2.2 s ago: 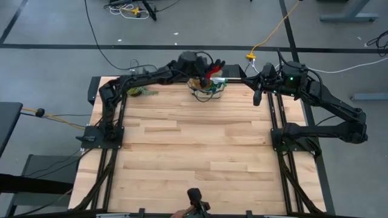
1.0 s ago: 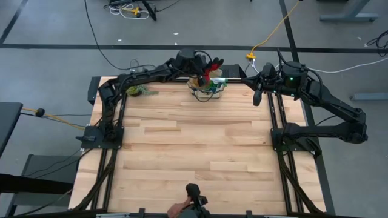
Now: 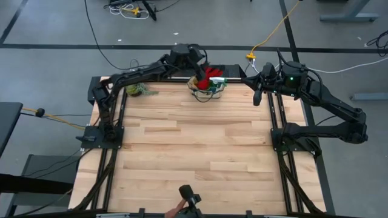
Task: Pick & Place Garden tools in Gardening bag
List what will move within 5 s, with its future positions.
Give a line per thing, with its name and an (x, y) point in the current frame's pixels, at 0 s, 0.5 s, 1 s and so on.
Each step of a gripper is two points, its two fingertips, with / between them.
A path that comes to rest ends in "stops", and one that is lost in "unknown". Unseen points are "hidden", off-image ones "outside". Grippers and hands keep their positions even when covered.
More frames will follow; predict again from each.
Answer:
robot's left gripper: (206, 57)/(209, 64) (207, 58)/(209, 61) (209, 64)/(209, 64) (209, 81)/(209, 81) (209, 86)/(209, 86) (210, 95)/(210, 95) (208, 110)/(208, 110) (202, 120)/(202, 120) (179, 131)/(179, 132) (166, 131)/(166, 131) (157, 131)/(157, 131)

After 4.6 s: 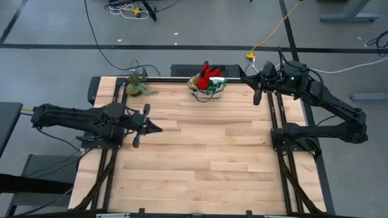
robot's left gripper: (163, 131)/(163, 131) (156, 130)/(156, 131) (153, 129)/(153, 129) stops

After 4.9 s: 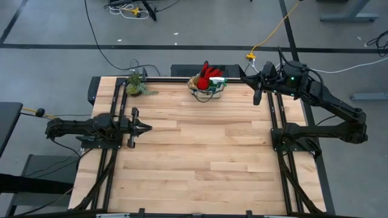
robot's right gripper: (241, 79)/(241, 79) (241, 79)/(241, 79) (245, 61)/(245, 61) (244, 72)/(244, 72) (253, 80)/(253, 80) (251, 96)/(251, 96) (254, 107)/(254, 107) (253, 113)/(253, 113) (254, 115)/(254, 115) (250, 119)/(250, 119) (245, 128)/(245, 128)

